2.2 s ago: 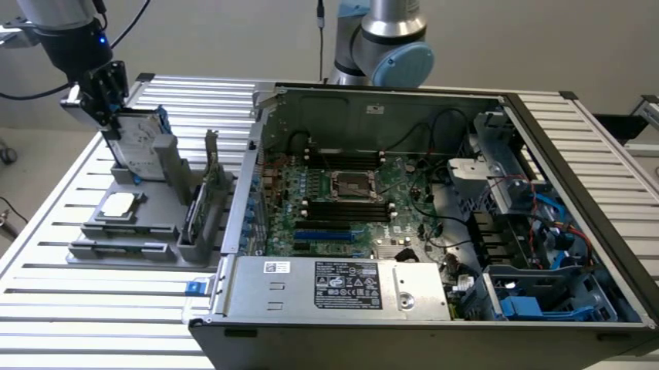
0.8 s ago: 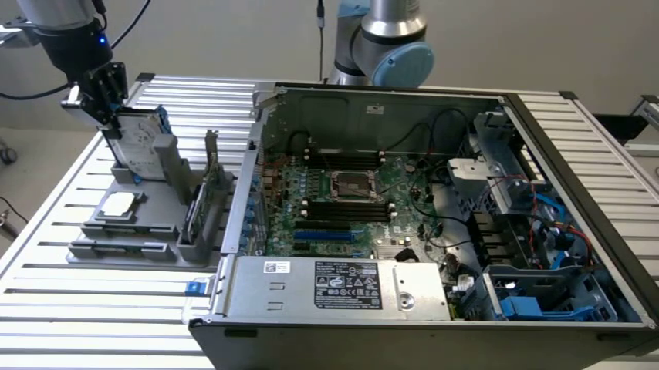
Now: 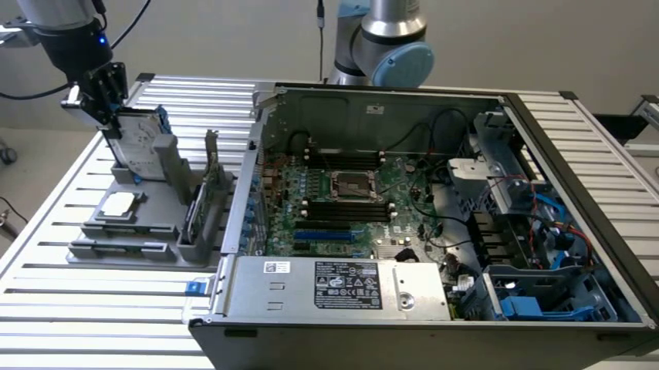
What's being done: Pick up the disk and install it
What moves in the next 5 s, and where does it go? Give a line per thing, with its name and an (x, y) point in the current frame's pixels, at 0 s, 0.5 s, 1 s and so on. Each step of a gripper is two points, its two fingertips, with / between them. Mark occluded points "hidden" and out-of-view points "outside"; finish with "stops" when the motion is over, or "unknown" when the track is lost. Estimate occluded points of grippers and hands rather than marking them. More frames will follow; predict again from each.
hard disk in blue caddy: (142, 147) (141, 144) (139, 141) (138, 137) (136, 134) (132, 124) (128, 111) (123, 99) (118, 86) (121, 76) (129, 67)
gripper: (124, 131)/(118, 139) (124, 131)/(118, 139) (124, 130)/(118, 139) (122, 127)/(116, 135) (119, 119)/(112, 128) (113, 109)/(107, 117) (107, 97)/(101, 105) (101, 84)/(94, 92) (95, 71)/(88, 78) (96, 56)/(88, 64) (102, 42)/(94, 50)

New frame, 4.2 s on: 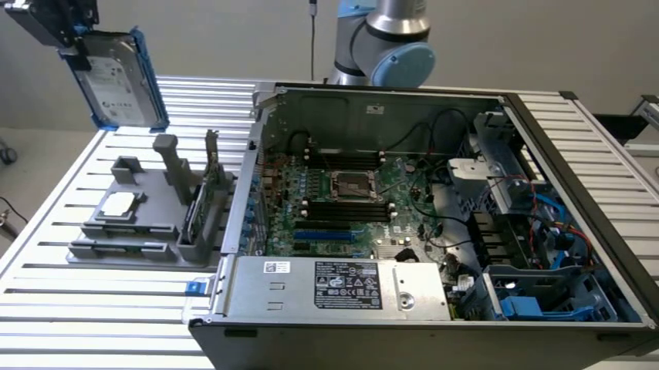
hard disk in blue caddy: (116, 81) (124, 72) (132, 63) (140, 54) (149, 47) (164, 45) (177, 45) (191, 46) (205, 47) (223, 49) (241, 51)
gripper: (95, 65)/(87, 72) (98, 51)/(90, 58) (104, 37)/(97, 44) (115, 29)/(107, 37) (127, 25)/(119, 33) (139, 22)/(132, 29) (152, 22)/(145, 29) (165, 23)/(159, 31) (181, 24)/(175, 32) (198, 26)/(192, 34) (216, 28)/(211, 36)

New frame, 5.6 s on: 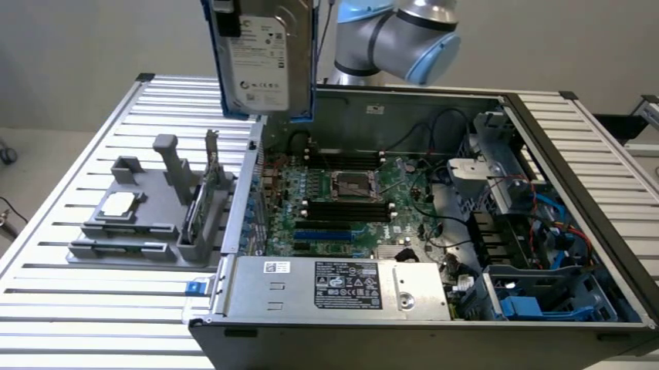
hard disk in blue caddy: (263, 53) (285, 57) (307, 61) (329, 65) (352, 70) (377, 75) (402, 80) (427, 86) (453, 91) (475, 98) (490, 107)
gripper: (239, 31)/(235, 40) (260, 35)/(256, 44) (281, 38)/(278, 48) (302, 43)/(301, 53) (324, 47)/(324, 58) (348, 52)/(349, 63) (372, 57)/(374, 69) (397, 63)/(400, 75) (422, 69)/(427, 81) (445, 76)/(451, 89) (459, 84)/(466, 98)

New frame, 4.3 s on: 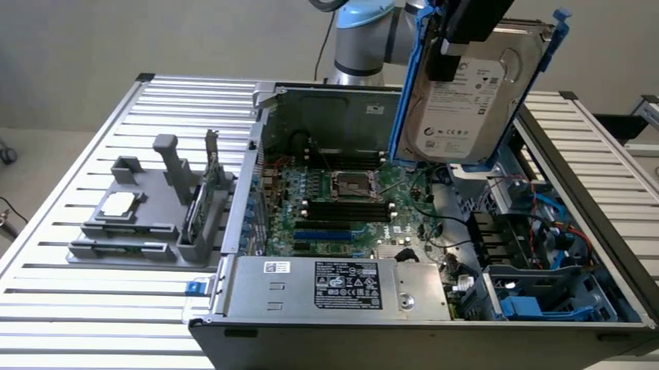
hard disk in blue caddy: (468, 95) (484, 103) (499, 112) (515, 120) (530, 131) (545, 143) (558, 152) (559, 153) (559, 153) (564, 154) (573, 157)
gripper: (437, 73)/(443, 85) (454, 81)/(461, 94) (466, 90)/(474, 105) (478, 100)/(486, 116) (490, 111)/(500, 127) (506, 121)/(517, 139) (521, 130)/(533, 149) (521, 130)/(533, 149) (521, 130)/(533, 149) (521, 130)/(533, 149) (535, 133)/(548, 152)

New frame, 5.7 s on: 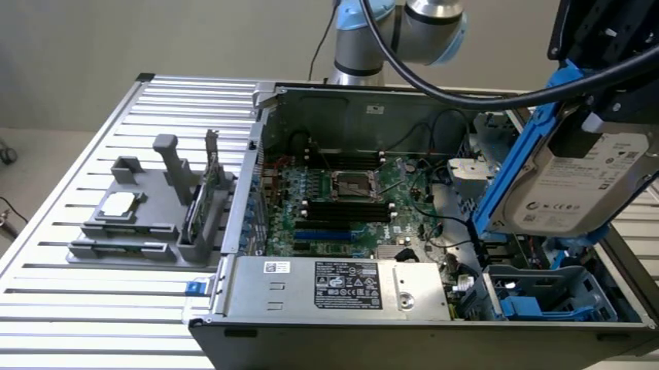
hard disk in blue caddy: (591, 166) (597, 180) (604, 193) (608, 205) (604, 211) (600, 217) (597, 223) (594, 229) (593, 233) stops
gripper: (551, 141)/(566, 161) (557, 154)/(572, 174) (563, 167)/(578, 187) (572, 178)/(587, 199) (572, 181)/(587, 203) (570, 186)/(584, 208) (566, 193)/(580, 215) (565, 200)/(579, 221) (566, 204)/(579, 225) stops

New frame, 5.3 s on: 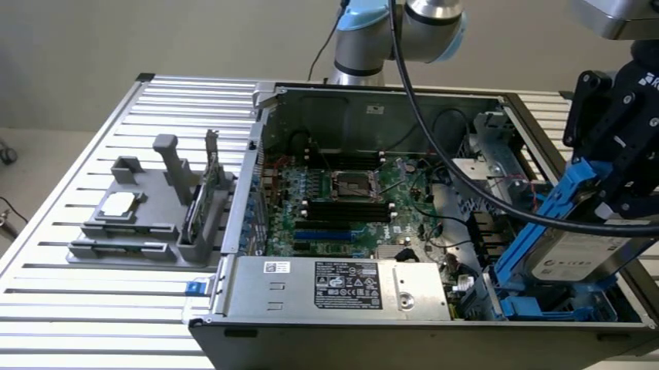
hard disk in blue caddy: (591, 238) (588, 241) (585, 243) (582, 246) (579, 249) (575, 252) (571, 255) (562, 264) (532, 297) (526, 303) (526, 303)
gripper: (565, 209)/(578, 230) (563, 211)/(576, 232) (561, 214)/(574, 235) (558, 217)/(571, 238) (555, 220)/(567, 241) (551, 224)/(563, 244) (548, 228)/(559, 248) (544, 231)/(556, 253) (540, 231)/(555, 258) (537, 234)/(552, 261) (536, 237)/(550, 264)

